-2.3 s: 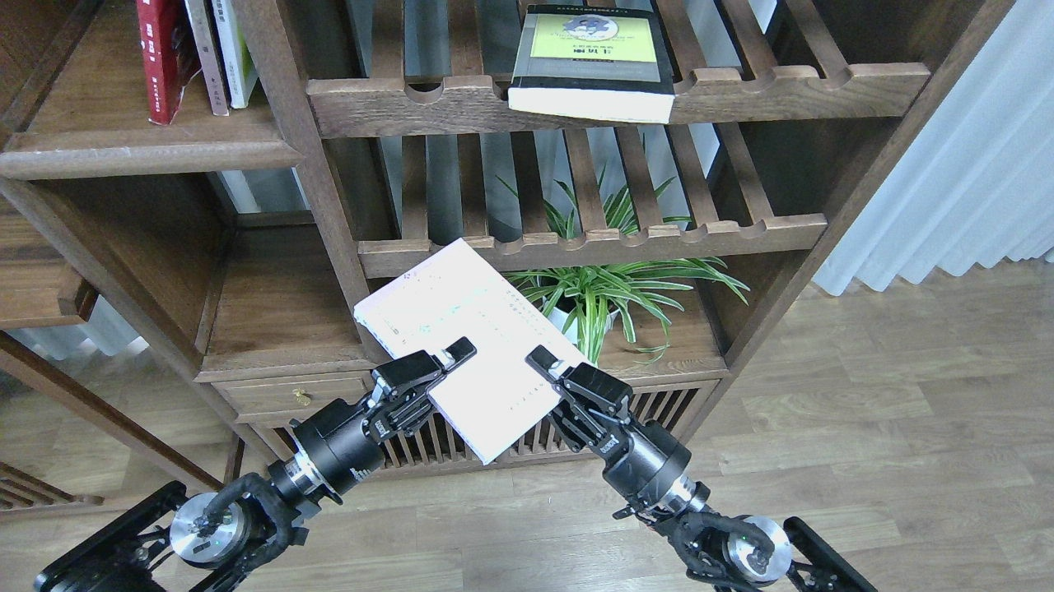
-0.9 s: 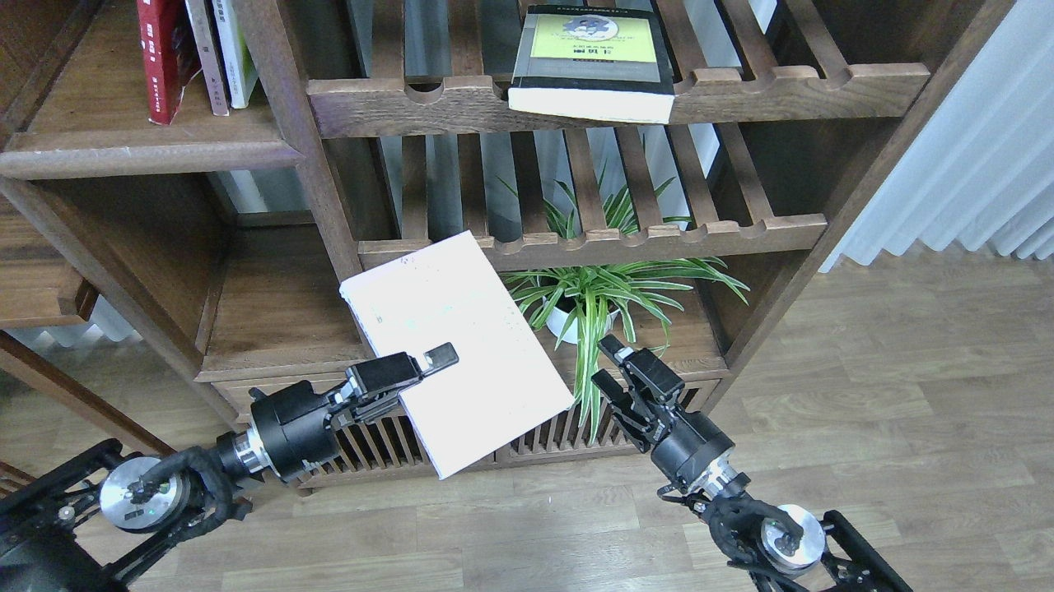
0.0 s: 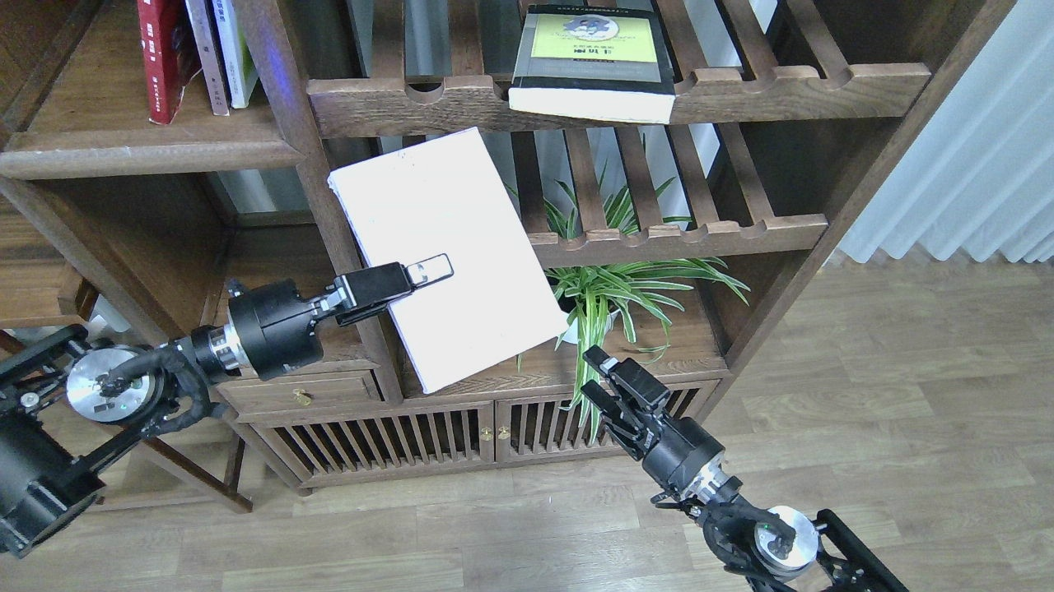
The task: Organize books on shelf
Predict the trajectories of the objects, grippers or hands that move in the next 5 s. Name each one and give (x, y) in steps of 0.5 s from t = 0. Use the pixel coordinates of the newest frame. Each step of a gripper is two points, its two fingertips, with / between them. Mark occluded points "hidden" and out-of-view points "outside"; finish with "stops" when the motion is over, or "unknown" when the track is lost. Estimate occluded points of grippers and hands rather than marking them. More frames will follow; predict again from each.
white paperback book: (446, 257) (440, 159) (437, 106) (474, 53) hidden hidden hidden hidden hidden (6, 25) (5, 25)
robot's left gripper: (457, 241)/(460, 250) (456, 173)/(459, 183) (455, 97)/(458, 108) (489, 8)/(492, 20) outside outside outside outside outside outside outside
robot's right gripper: (606, 351)/(563, 385) (604, 352)/(561, 385) (601, 348)/(558, 382) (601, 347)/(558, 381) (597, 341)/(555, 376) (591, 341)/(549, 377) (591, 344)/(549, 380) (586, 347)/(545, 383) (582, 349)/(541, 387) (575, 350)/(535, 389) (569, 353)/(529, 392)

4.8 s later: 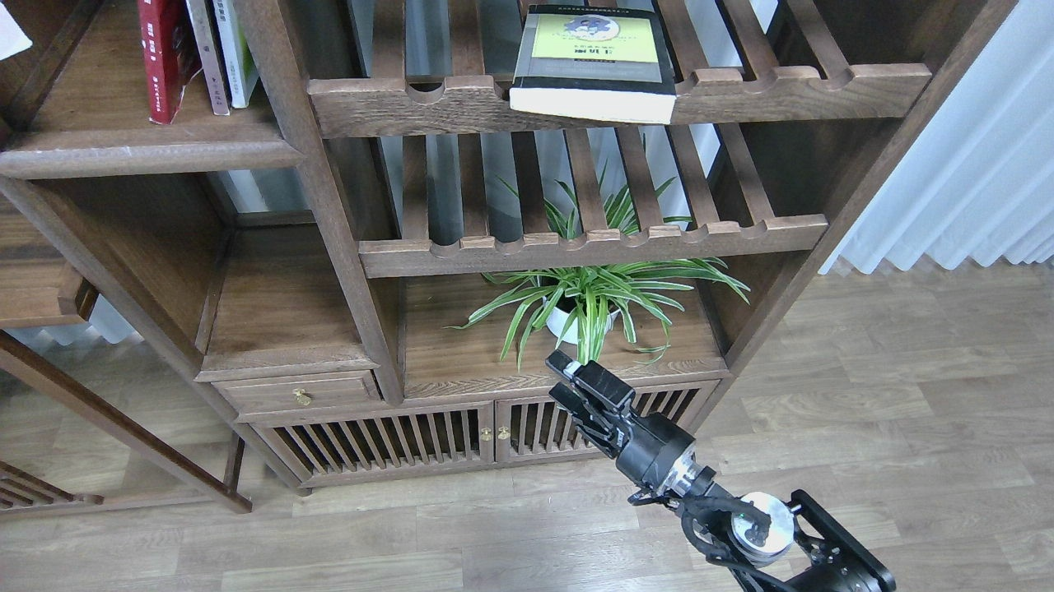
white paperback book: (7, 30) (7, 17) (20, 11) hidden hidden (68, 2) (92, 10) (102, 33) (105, 52) (112, 53) (120, 54)
robot's right gripper: (570, 353)/(530, 393) (568, 352)/(528, 392) (566, 348)/(526, 388) (553, 349)/(513, 391) (529, 357)/(491, 404) (523, 363)/(485, 410) (522, 362)/(484, 409) (521, 363)/(483, 410) (520, 364)/(482, 412) stops

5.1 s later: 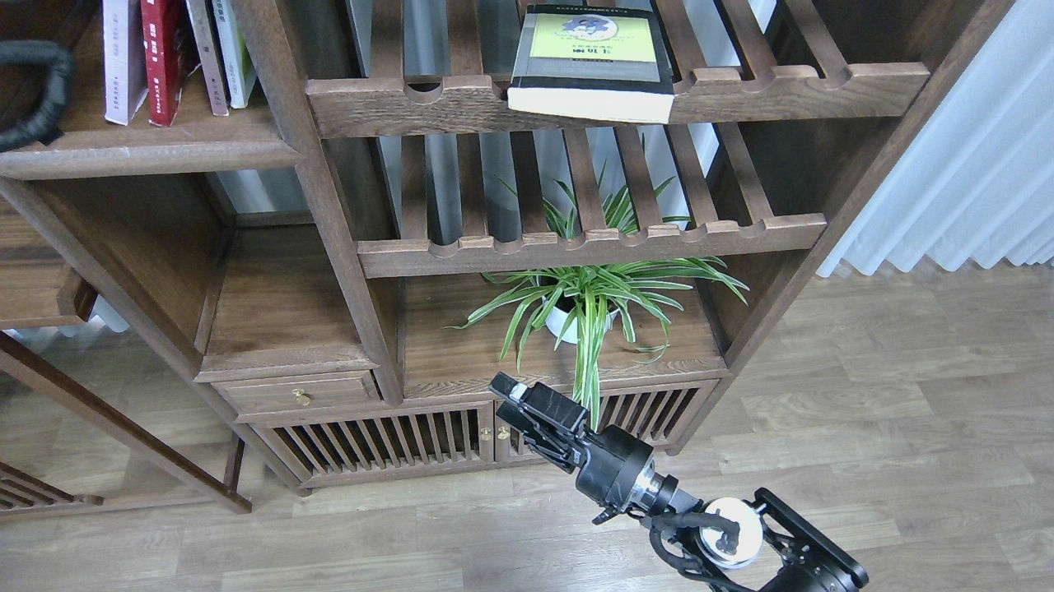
robot's left gripper: outside outside outside outside outside outside outside outside/(351, 55) (305, 99)/(394, 155) (327, 156)/(409, 208) (329, 169)/(410, 222)
robot's right gripper: (515, 369)/(477, 418) (517, 351)/(473, 408) (512, 324)/(462, 386) (551, 226)/(489, 288) (574, 159)/(509, 216) (613, 123)/(545, 170) (627, 119)/(559, 163) (642, 112)/(573, 153) (640, 78)/(571, 117) (641, 61)/(578, 95) (630, 66)/(580, 93)

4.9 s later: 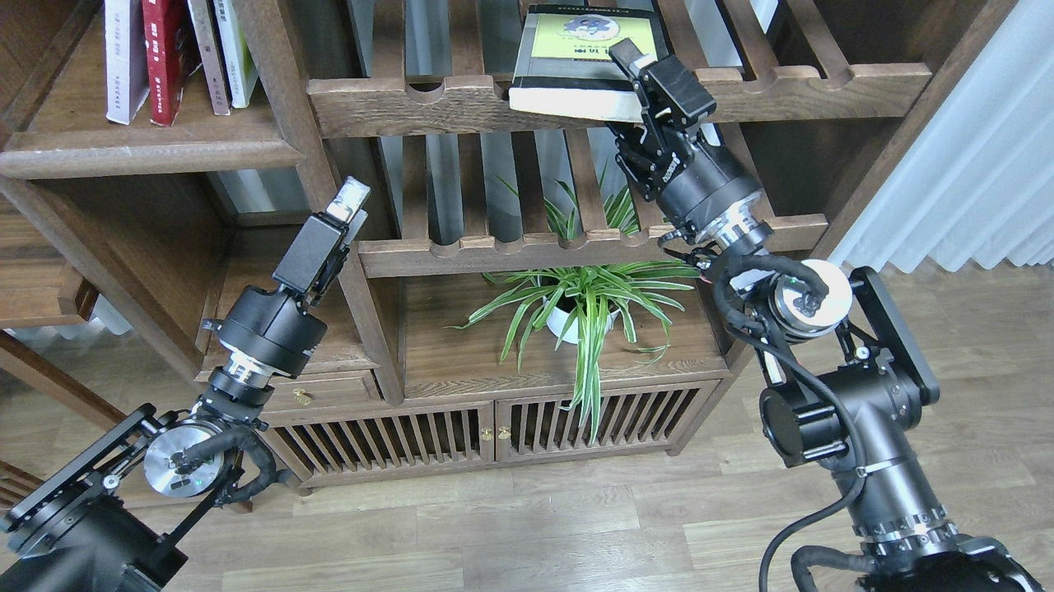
black and green book: (593, 64) (593, 64) (593, 61) (603, 58) (641, 59) (623, 135) (592, 222) (565, 293) (552, 290) (539, 286) (530, 286)
robot's left gripper: (329, 169)/(410, 221) (329, 178)/(409, 230) (328, 189)/(407, 239) (352, 240)/(426, 288) (374, 263)/(446, 312) (398, 278)/(467, 323) (360, 295)/(417, 347) (377, 247)/(434, 303) (421, 250)/(475, 307) (429, 227)/(479, 282) (407, 231)/(458, 284)
robot's right gripper: (631, 64)/(579, 92) (631, 72)/(582, 98) (625, 77)/(607, 86) (619, 87)/(616, 88) (674, 94)/(671, 95) (666, 217)/(663, 219) (629, 287)/(625, 289) (596, 324)/(593, 326) (578, 309)/(575, 312) (571, 312)/(568, 315) (569, 306)/(566, 308)

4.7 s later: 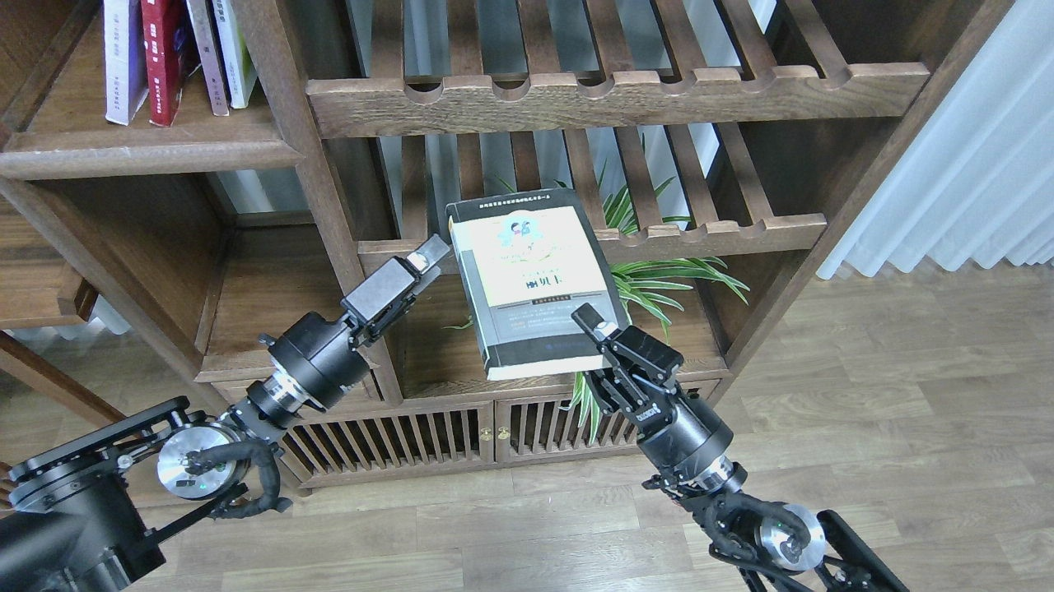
black and green book: (538, 283) (524, 288) (509, 294) (504, 299) (501, 298) (502, 292) (502, 291) (502, 291) (501, 292) (517, 238) (557, 173)
robot's left gripper: (417, 229)/(467, 283) (428, 256)/(476, 308) (455, 273)/(502, 324) (464, 273)/(504, 316) (480, 281)/(493, 294) (485, 284)/(491, 290) (487, 289)/(492, 294) (481, 288)/(486, 293) (482, 290)/(486, 295) (497, 226)/(501, 231) (530, 165)/(533, 169)
robot's right gripper: (573, 306)/(570, 309) (552, 312)/(549, 315) (542, 319)/(539, 322) (538, 326)/(534, 329) (537, 325)/(533, 329) (541, 318)/(536, 322) (557, 310)/(548, 317) (576, 306)/(546, 328) (625, 282)/(575, 312) (625, 297)/(576, 329) (623, 318)/(574, 350)

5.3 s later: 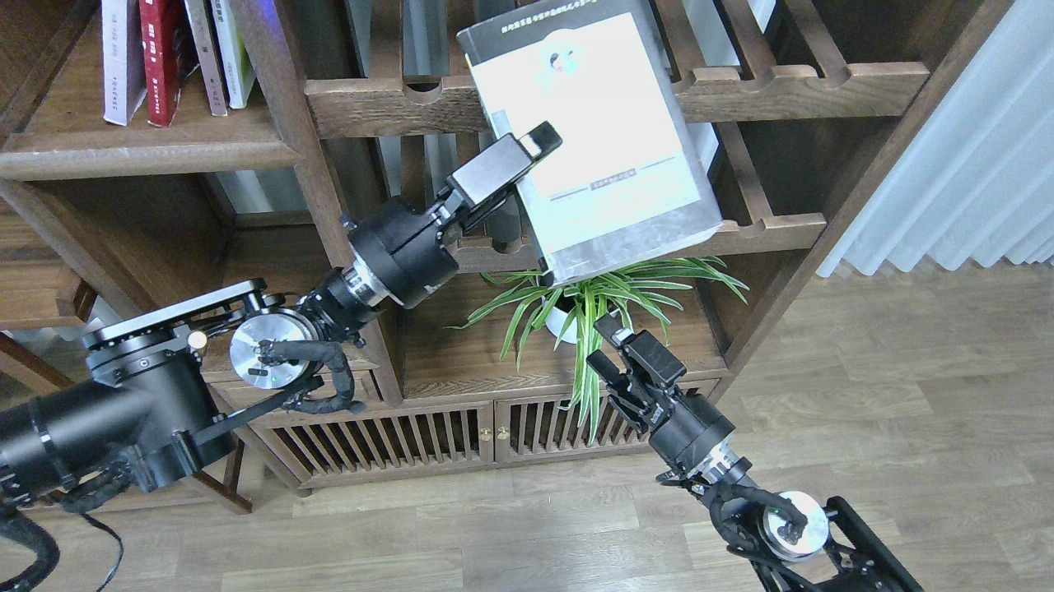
black and green book: (590, 132) (629, 45) (599, 8) hidden hidden hidden (23, 5) (21, 7) hidden hidden hidden
robot's left gripper: (584, 115)/(588, 120) outside outside outside outside outside outside outside outside outside outside
robot's right gripper: (614, 322)/(566, 356) (607, 316)/(558, 355) (602, 307)/(553, 348) (584, 304)/(537, 349) (578, 304)/(531, 350) (568, 306)/(523, 353) (567, 305)/(522, 352) (558, 312)/(514, 361) (555, 312)/(511, 362) (548, 314)/(504, 366) (541, 317)/(498, 369)

